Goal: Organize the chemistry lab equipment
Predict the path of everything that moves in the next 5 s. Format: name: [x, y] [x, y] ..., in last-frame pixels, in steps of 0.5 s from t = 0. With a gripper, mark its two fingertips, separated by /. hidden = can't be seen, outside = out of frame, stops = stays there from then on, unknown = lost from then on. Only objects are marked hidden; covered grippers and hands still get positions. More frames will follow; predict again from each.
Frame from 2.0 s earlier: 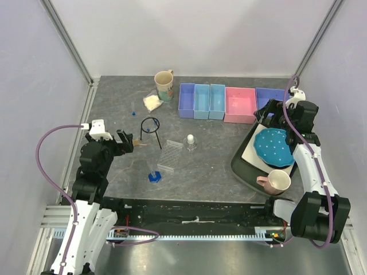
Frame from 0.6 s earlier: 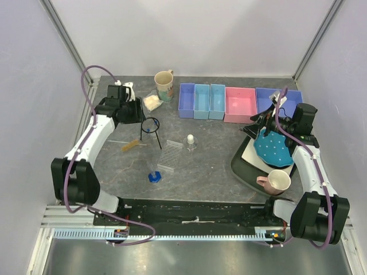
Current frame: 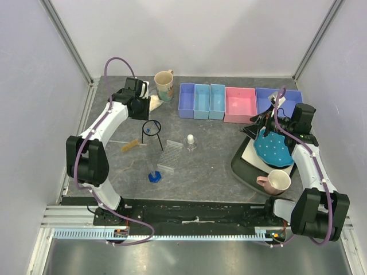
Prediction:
black wire tripod stand: [152, 132] [152, 132] [153, 130] [154, 127] [155, 122] [163, 116] [180, 126] [188, 125] [188, 121] [212, 109] [264, 96]
robot's left gripper: [142, 118]/[148, 119] [138, 113]/[146, 114] [145, 122]/[149, 123] [147, 126]/[148, 126] [147, 117]/[148, 118] [159, 105]/[160, 105] [186, 123]/[186, 123] [188, 117]/[189, 117] [184, 111]/[184, 110] [175, 115]/[176, 107] [134, 122]/[150, 120]
robot's right gripper: [240, 128]/[250, 119] [240, 128]/[250, 119] [240, 128]/[250, 119] [240, 129]/[250, 119] [240, 129]/[250, 120] [235, 135]/[243, 122] [204, 142]/[207, 122] [202, 149]/[204, 130] [192, 127]/[193, 122] [209, 117]/[209, 117] [272, 87]/[272, 87]

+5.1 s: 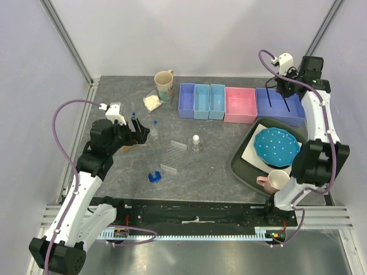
black wire tripod stand: [278, 93] [280, 100] [280, 100] [276, 105] [280, 103] stops
robot's left gripper: [131, 129]/[148, 129] [127, 130]/[145, 131] [127, 130]/[145, 131] [125, 130]/[143, 131] [123, 130]/[142, 131] [137, 142]/[152, 143] [137, 158]/[151, 156] [143, 164]/[160, 165] [143, 161]/[158, 162] [146, 162]/[157, 163] [150, 163]/[154, 163]
robot's right gripper: [278, 89]/[278, 89] [279, 97]/[279, 97] [277, 97]/[277, 97] [273, 103]/[275, 101] [265, 104]/[273, 99] [241, 128]/[250, 117] [239, 131]/[246, 119] [238, 132]/[245, 121] stops

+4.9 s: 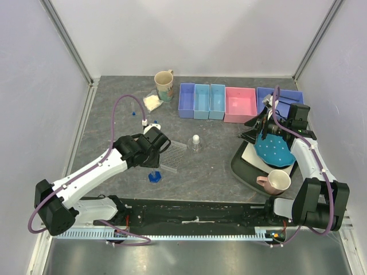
graduated cylinder with blue base: [152, 170] [154, 164] [164, 157] [186, 155] [197, 154] [198, 152] [224, 112] [240, 96] [242, 102] [242, 107] [242, 107]
robot's left gripper: [149, 162]/[155, 163] [150, 161]/[154, 162] [160, 150]/[164, 151] [184, 147]/[188, 148] [188, 145]/[191, 145] [169, 134]/[184, 137] [134, 130]/[155, 133] [135, 140]/[155, 146] [135, 139]/[155, 145] [136, 140]/[156, 146] [140, 141]/[160, 148]
robot's right gripper: [238, 135]/[244, 124] [237, 135]/[244, 124] [212, 152]/[212, 135] [193, 162]/[189, 142] [189, 158]/[188, 154] [190, 155]/[190, 151] [217, 108]/[219, 105] [236, 91]/[238, 90] [236, 100]/[239, 99] [235, 106]/[240, 104] [238, 99]/[245, 95]

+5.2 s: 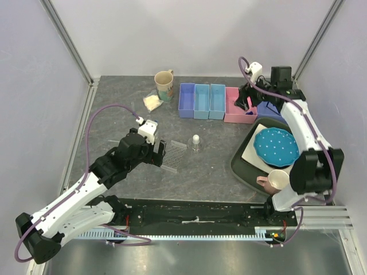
glass flask with white stopper: [196, 144] [196, 144] [196, 144] [196, 144] [196, 144] [202, 137] [223, 111] [237, 98] stops
robot's left gripper: [146, 144]/[164, 152] [142, 146]/[161, 153] [137, 145]/[156, 151] [136, 145]/[155, 151] [135, 145]/[155, 151] [135, 145]/[155, 151] [136, 145]/[155, 151] stops
robot's right gripper: [235, 104]/[245, 95] [209, 155]/[211, 138] [201, 155]/[202, 138] [194, 153]/[196, 137] [193, 152]/[196, 137] [196, 148]/[199, 134] [221, 112]/[230, 99] [233, 102]/[244, 92] [237, 102]/[248, 92] stops

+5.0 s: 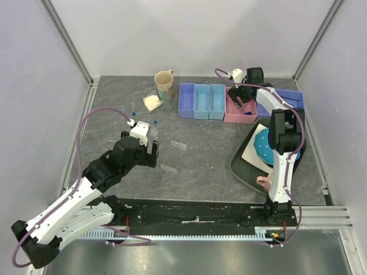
robot's left gripper: [138, 146]/[157, 152] [138, 146]/[157, 152] [137, 146]/[157, 152] [137, 146]/[156, 152] [137, 146]/[157, 152] [137, 146]/[157, 152] [137, 146]/[157, 152] [141, 147]/[160, 148] [145, 141]/[163, 140] [149, 137]/[164, 137] [152, 136]/[160, 136]
robot's right gripper: [236, 104]/[248, 93] [236, 101]/[249, 91] [237, 87]/[250, 78] [240, 92]/[243, 91] [242, 95]/[244, 94] [247, 95]/[249, 94] [248, 97]/[252, 95] [239, 115]/[247, 107] [233, 131]/[240, 120] stops

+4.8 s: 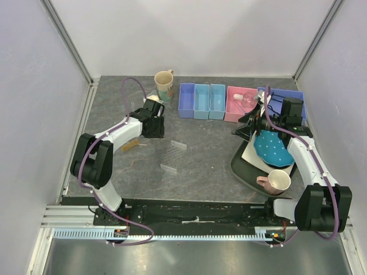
small clear glass beaker: hidden hidden hidden hidden hidden [204, 143] [204, 143] [204, 144] [204, 144] [205, 142] [206, 136]
robot's left gripper: [151, 136]/[162, 137] [151, 135]/[160, 136] [181, 133]/[190, 136] [199, 144]/[207, 148] [198, 143]/[209, 149] [195, 133]/[211, 140] [143, 122]/[161, 123] [134, 134]/[153, 136] stops
robot's right gripper: [232, 131]/[238, 120] [232, 131]/[238, 120] [232, 133]/[239, 122] [232, 135]/[239, 124] [233, 136]/[240, 125] [234, 138]/[241, 125] [215, 149]/[219, 131] [204, 153]/[209, 136] [200, 151]/[206, 137] [201, 151]/[205, 143] [210, 123]/[214, 115]

